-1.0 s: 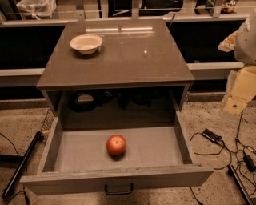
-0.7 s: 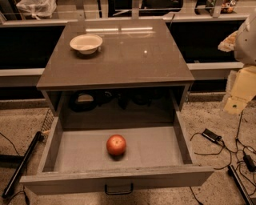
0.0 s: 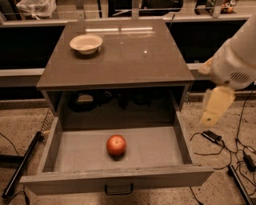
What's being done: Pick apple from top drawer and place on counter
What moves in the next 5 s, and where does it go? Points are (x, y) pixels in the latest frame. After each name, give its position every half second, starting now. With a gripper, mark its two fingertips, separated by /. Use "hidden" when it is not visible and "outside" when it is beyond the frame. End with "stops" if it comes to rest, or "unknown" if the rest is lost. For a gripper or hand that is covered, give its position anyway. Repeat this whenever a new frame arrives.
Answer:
red apple: (116, 145) (116, 145) (116, 145) (116, 145) (116, 145) (116, 145) (116, 145) (116, 141) (115, 138) (117, 137) (124, 130)
robot gripper: (206, 125)/(200, 70) (175, 146)/(173, 93) (158, 151)/(158, 99) (138, 156)/(140, 106) (128, 157)/(132, 110) (118, 157)/(123, 113) (114, 159)/(120, 116) (113, 153)/(118, 124) (112, 149)/(115, 129) (114, 148)/(116, 127) (123, 142)/(124, 119)

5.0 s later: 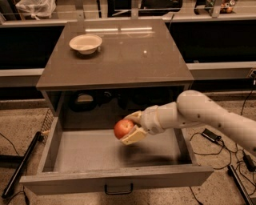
red apple: (124, 130) (142, 105) (152, 83) (145, 76) (138, 69) (128, 64) (113, 64) (110, 63) (107, 62) (111, 59) (110, 62)
robot gripper: (123, 142)/(124, 119) (138, 118)/(141, 94) (148, 96)/(152, 73) (141, 89)/(145, 67) (133, 81)/(138, 61) (123, 75)/(128, 57) (107, 72)/(113, 56) (103, 71)/(110, 55) (100, 70)/(106, 54) (104, 66)/(110, 52) (103, 70)/(109, 55)

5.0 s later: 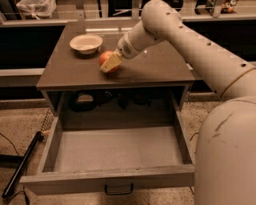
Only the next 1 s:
robot gripper: (103, 70)/(109, 55) (101, 72)/(110, 51) (100, 74)/(112, 48)

